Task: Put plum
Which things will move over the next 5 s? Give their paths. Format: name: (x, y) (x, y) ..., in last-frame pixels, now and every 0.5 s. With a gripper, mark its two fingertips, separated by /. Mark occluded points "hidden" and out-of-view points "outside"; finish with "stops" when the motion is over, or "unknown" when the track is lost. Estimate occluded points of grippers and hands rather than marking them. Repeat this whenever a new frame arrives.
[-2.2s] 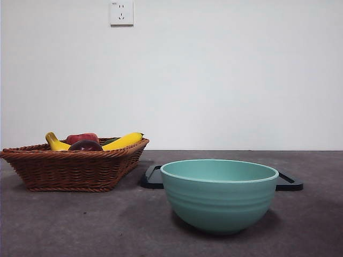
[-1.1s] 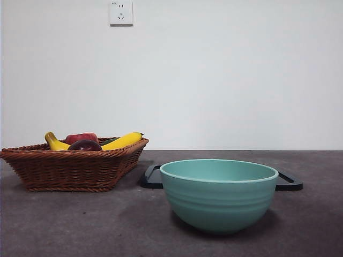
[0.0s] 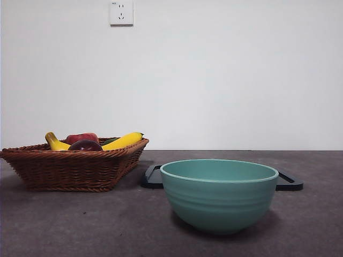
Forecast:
dark red plum: (86, 155) (86, 155) (86, 155) (86, 155) (86, 155) (86, 155) (86, 155) (90, 129) (148, 83) (204, 125) (218, 176)
left gripper: outside outside outside outside (50, 96)/(92, 84) (59, 132)/(99, 126) (69, 157)/(102, 155) (74, 129)/(105, 129) (129, 86)/(166, 77) (185, 127)/(225, 125) (199, 174)/(239, 182)

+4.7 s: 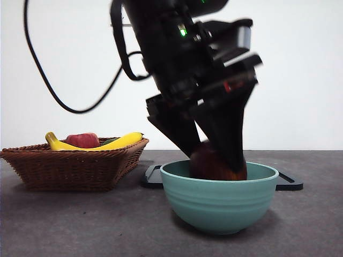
dark red plum: (218, 166) (217, 182) (218, 185) (218, 185) (218, 185) (218, 185) (218, 185) (219, 185) (214, 172) (205, 144) (214, 151)
teal bowl: (219, 197) (219, 197) (219, 197) (219, 197) (219, 197) (219, 197) (219, 197) (219, 197) (214, 183) (204, 153) (213, 157)
left gripper: (200, 164)/(239, 172) (198, 180)/(239, 189) (199, 132)/(239, 131) outside outside (53, 44)/(80, 0) stops
right gripper: outside outside outside outside outside outside (280, 69)/(311, 93) (246, 149)/(266, 154) (242, 166)/(248, 165) (232, 139)/(237, 139) (237, 146)/(242, 147)

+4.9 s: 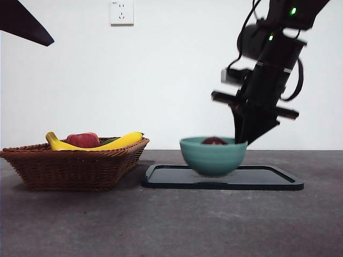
dark red plum: (214, 150) (214, 153) (213, 156) (213, 156) (213, 156) (213, 156) (213, 156) (213, 156) (213, 156) (208, 154) (210, 139)
left gripper: (53, 44)/(80, 0) (53, 44)/(80, 0) (53, 44)/(80, 0) (53, 44)/(80, 0) (59, 39)/(87, 0) (106, 47)/(137, 17) (166, 85)/(198, 67) (195, 127)/(227, 119) (201, 147)/(236, 145) (194, 156)/(227, 152) (197, 138)/(230, 138)

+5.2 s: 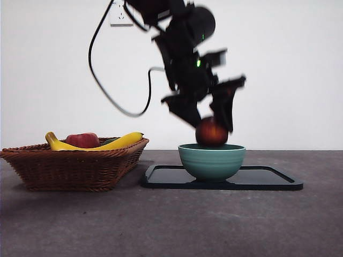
dark red plum: (212, 132) (165, 33) (95, 10) (90, 99) (87, 153) stops
left gripper: (199, 129)/(232, 132) (153, 34)/(183, 29) (81, 4)/(113, 4) (78, 96)/(111, 99) (76, 153)/(107, 157) (72, 155)/(110, 158) (74, 102)/(107, 97) (53, 41)/(80, 2) (46, 33)/(74, 0) stops
right gripper: outside outside outside outside outside outside outside outside outside (248, 83)/(277, 97) (229, 145)/(254, 151)

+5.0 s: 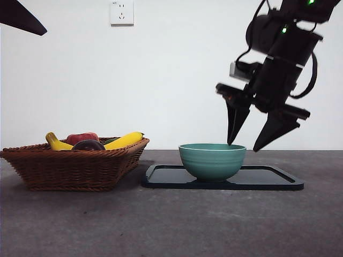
teal bowl: (212, 163) (212, 162) (215, 118) (224, 71) (220, 177) (215, 194) stops
left gripper: (46, 33)/(74, 0) (46, 33)/(74, 0) (46, 33)/(74, 0) (46, 33)/(74, 0) (46, 33)/(74, 0) (46, 33)/(74, 0) (46, 33)/(74, 0) (46, 32)/(73, 0) (51, 19)/(64, 3) (54, 11)/(58, 5) outside
right gripper: (229, 145)/(255, 151) (238, 151)/(243, 152) (241, 107)/(246, 108) (258, 56)/(265, 57) (249, 155)/(255, 154) (236, 174)/(255, 172) (260, 81)/(286, 90) outside outside outside outside

